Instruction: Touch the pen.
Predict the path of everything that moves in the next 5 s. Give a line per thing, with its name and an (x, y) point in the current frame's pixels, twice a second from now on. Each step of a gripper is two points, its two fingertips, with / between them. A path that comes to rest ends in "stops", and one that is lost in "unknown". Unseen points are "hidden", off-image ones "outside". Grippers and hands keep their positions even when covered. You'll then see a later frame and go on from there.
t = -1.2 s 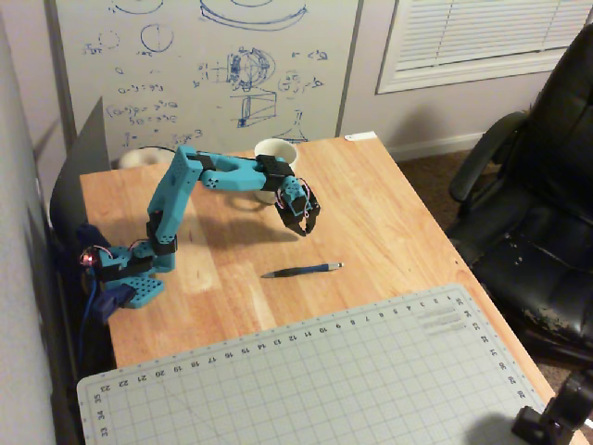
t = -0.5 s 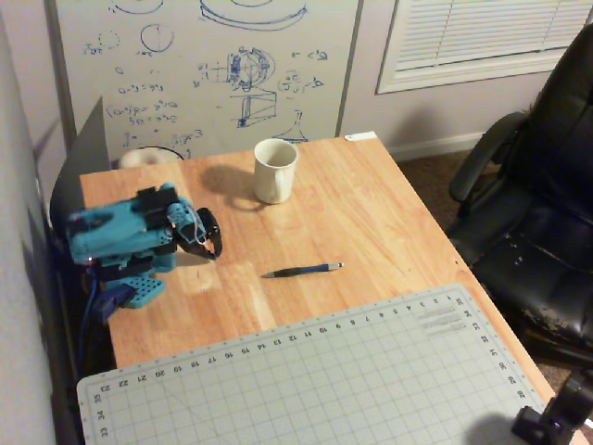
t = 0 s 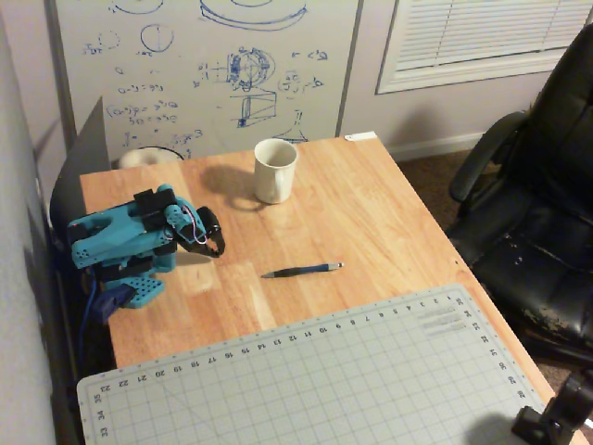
blue and black pen: (303, 271) (303, 271) (303, 271) (303, 271) (303, 271) (302, 284) (301, 295) (301, 295) (301, 294) (302, 293) (299, 287)
robot gripper: (218, 257)/(221, 254) (233, 228)/(236, 225) (274, 238)/(278, 236) (305, 265)/(309, 262) (303, 267)/(307, 265) (300, 270)/(305, 267) (297, 272)/(302, 270) (290, 278)/(295, 275) (284, 285)/(289, 283) (282, 288)/(286, 286) (281, 289)/(285, 288)

